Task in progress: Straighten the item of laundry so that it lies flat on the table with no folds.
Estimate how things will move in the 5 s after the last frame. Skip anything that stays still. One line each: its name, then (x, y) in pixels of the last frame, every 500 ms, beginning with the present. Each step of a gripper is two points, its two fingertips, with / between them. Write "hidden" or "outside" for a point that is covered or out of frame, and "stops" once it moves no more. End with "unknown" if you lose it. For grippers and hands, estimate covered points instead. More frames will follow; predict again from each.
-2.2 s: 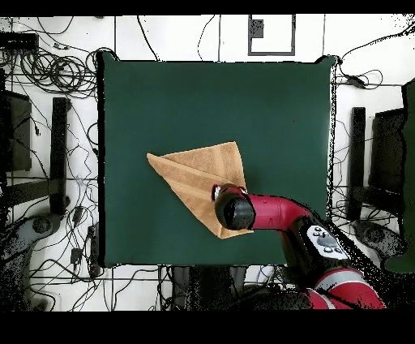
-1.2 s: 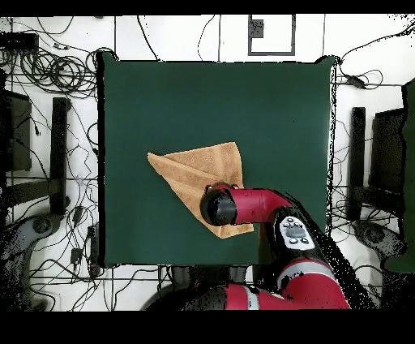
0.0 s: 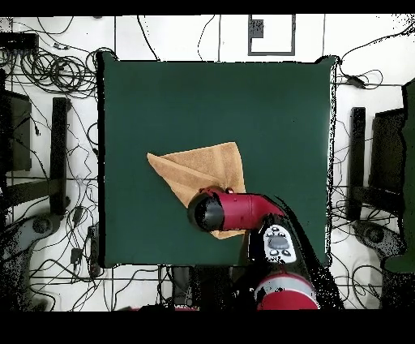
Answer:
orange towel: (209, 184) (208, 184) (208, 185) (208, 187) (205, 190) (201, 197) (196, 208) (194, 212) stops
gripper: (221, 190)/(221, 190) (209, 196)/(209, 196) (204, 203)/(204, 203) (197, 212)/(197, 212) (183, 227)/(183, 227) (167, 245)/(168, 245) (165, 257)/(165, 257) (162, 258)/(162, 258) (163, 260)/(163, 260) stops

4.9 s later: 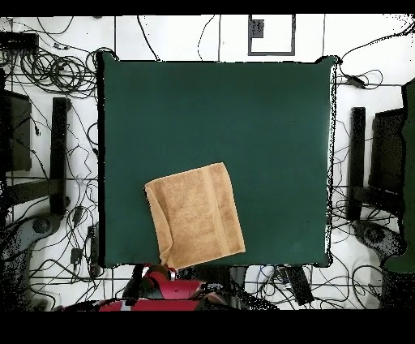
gripper: (162, 262)/(162, 262) (159, 262)/(171, 264) (160, 258)/(172, 259) (163, 254)/(174, 256) (163, 248)/(174, 250) (152, 242)/(164, 244) (140, 239)/(152, 241) (131, 235)/(143, 237) (128, 235)/(140, 236) (130, 225)/(142, 227) (128, 216)/(140, 219)

